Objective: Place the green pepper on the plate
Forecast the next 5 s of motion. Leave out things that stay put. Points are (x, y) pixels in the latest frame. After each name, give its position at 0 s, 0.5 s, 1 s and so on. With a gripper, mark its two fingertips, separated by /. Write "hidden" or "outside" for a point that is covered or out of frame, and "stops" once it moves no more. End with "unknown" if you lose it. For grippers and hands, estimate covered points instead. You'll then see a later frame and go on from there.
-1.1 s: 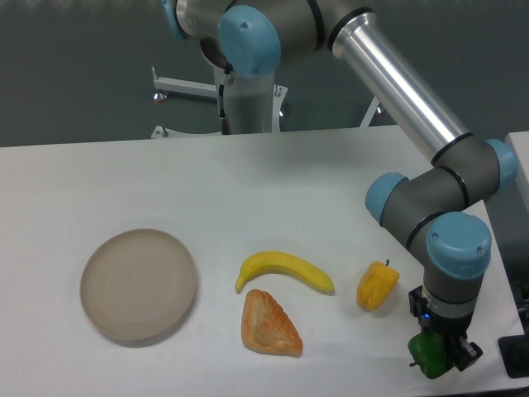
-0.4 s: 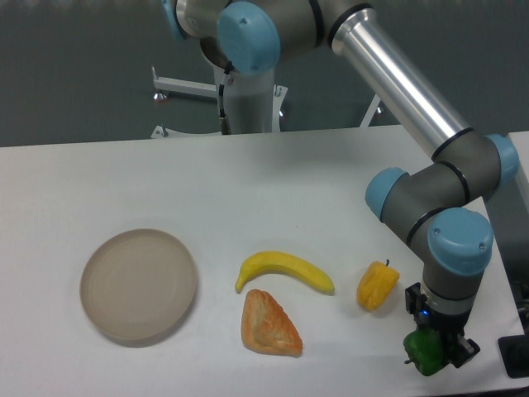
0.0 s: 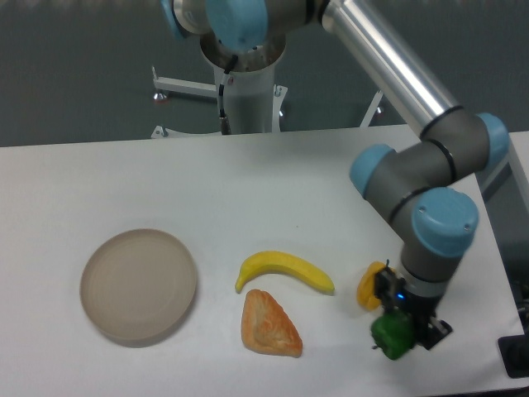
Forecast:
green bell pepper: (395, 333) (295, 302) (207, 280) (163, 277) (145, 282) (142, 282) (145, 283) stops
gripper: (415, 342)/(395, 322) (315, 306)/(295, 288) (218, 280)/(198, 265) (181, 274)/(161, 263) (157, 285)/(138, 274) (155, 285)/(136, 273) (157, 286)/(138, 274) (157, 287)/(138, 275) (159, 288)/(135, 273) (162, 289)/(130, 269) (164, 281)/(133, 258)

